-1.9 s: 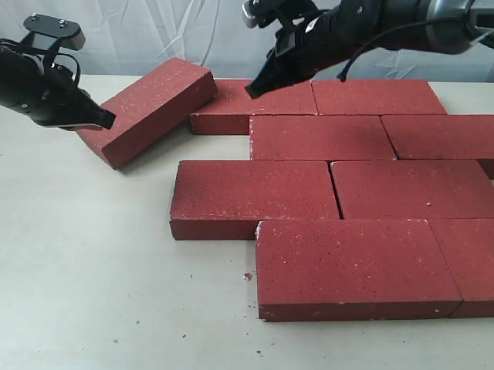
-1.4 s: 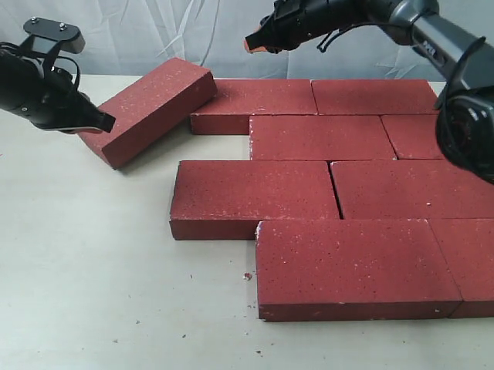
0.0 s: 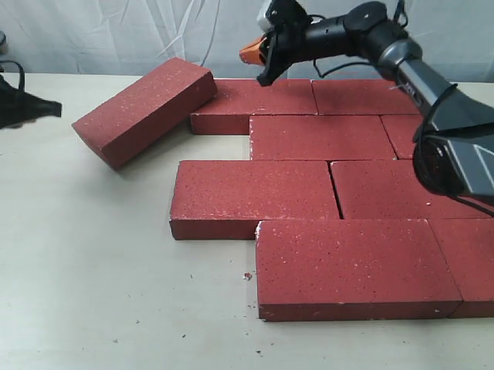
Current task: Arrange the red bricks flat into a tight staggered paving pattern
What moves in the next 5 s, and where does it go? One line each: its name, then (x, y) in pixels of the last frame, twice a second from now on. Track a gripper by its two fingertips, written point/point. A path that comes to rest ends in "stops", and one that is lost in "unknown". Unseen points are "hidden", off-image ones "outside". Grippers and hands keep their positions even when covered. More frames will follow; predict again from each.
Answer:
red brick: (145, 113) (145, 113) (145, 113) (156, 117) (161, 120) (161, 121) (164, 123) (167, 127) stops
robot's left gripper: (32, 112)/(33, 112) (88, 33)/(88, 33) (139, 53)/(139, 53) (160, 71)/(160, 71) (181, 53)/(182, 53) (164, 51)/(164, 51) (204, 64)/(204, 65) (220, 63)/(220, 64) (141, 16)/(141, 16) (127, 32)/(127, 32) (106, 68)/(107, 68)
robot's right gripper: (242, 56)/(242, 56) (279, 41)/(279, 41) (302, 80)/(302, 80) (277, 118)/(277, 118) (300, 128)/(300, 128) (301, 121)/(301, 121) (302, 120)/(302, 120) (302, 118)/(302, 118) (302, 121)/(302, 121) stops

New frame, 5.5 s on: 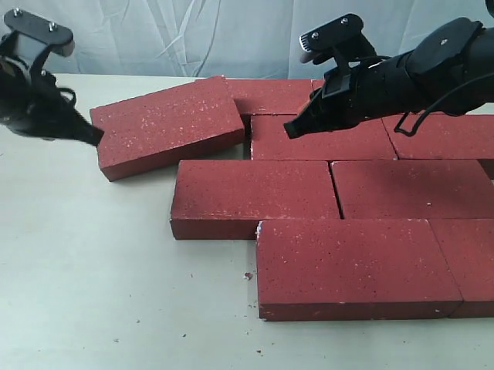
red brick: (168, 127) (167, 128) (167, 128) (167, 128) (162, 124) (124, 122) (104, 129) (100, 130) (104, 134) (107, 139) (105, 145)
robot's left gripper: (80, 124)/(80, 125) (13, 121)/(14, 121) (49, 157)/(49, 157) (92, 158)/(92, 158) (90, 153)/(90, 153) (56, 135)/(56, 135) (30, 134)/(31, 134) (27, 132)/(27, 132) (31, 139)/(31, 140) stops
robot's right gripper: (302, 115)/(302, 115) (285, 85)/(285, 85) (270, 86)/(270, 86) (245, 109)/(245, 109) (229, 104)/(229, 104) (201, 116)/(201, 116) (177, 127)/(177, 127) (174, 128)/(174, 128) (183, 147)/(183, 147) (187, 133)/(187, 133) (188, 143)/(188, 143)

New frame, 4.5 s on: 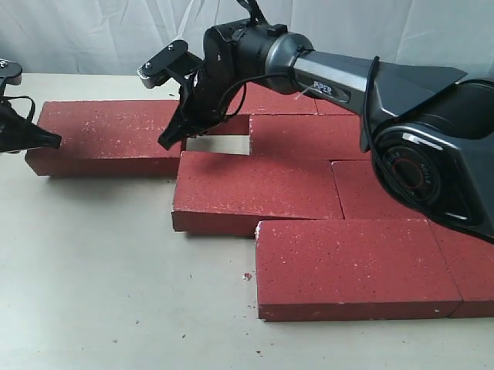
red brick: (107, 139) (105, 145) (104, 147) (104, 147) (104, 147) (115, 146) stops
robot's left gripper: (33, 141)/(33, 141) (32, 139)/(32, 139) (17, 142)/(18, 143) (7, 140)/(7, 140) (18, 137)/(19, 137) (51, 142)/(51, 142) (44, 142)/(44, 142) (46, 145)/(46, 145) stops
robot's right gripper: (187, 133)/(187, 133) (188, 143)/(188, 143) (184, 137)/(184, 137) (239, 122)/(239, 122) (258, 122)/(258, 122) (255, 119)/(255, 119) (237, 115)/(237, 115) (207, 123)/(207, 123) (198, 140)/(198, 140) (188, 138)/(188, 138) (196, 146)/(196, 146)

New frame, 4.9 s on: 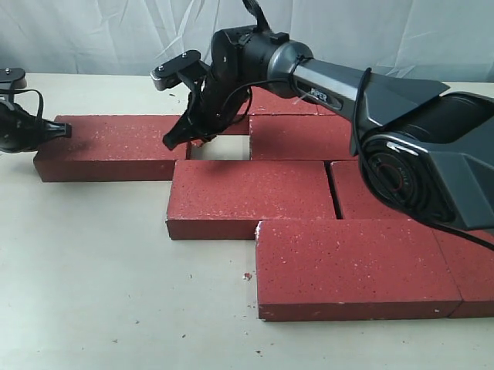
red brick: (114, 148) (114, 148) (125, 148) (136, 148) (150, 148) (168, 148) (179, 147) stops
robot's left gripper: (46, 145)/(46, 145) (45, 144)/(45, 144) (61, 143)/(62, 143) (72, 142)/(73, 142) (86, 142)/(87, 142) (111, 143)/(112, 143) (117, 139)/(117, 139) (102, 137)/(102, 138) (107, 105)/(107, 105) (67, 82)/(67, 82) outside
robot's right gripper: (194, 142)/(194, 142) (216, 138)/(216, 138) (222, 128)/(222, 128) (260, 109)/(260, 109) (333, 114)/(333, 114) (338, 131)/(338, 131) (332, 123)/(332, 123) (332, 123)/(332, 123) (323, 112)/(323, 112) (407, 96)/(407, 96) outside

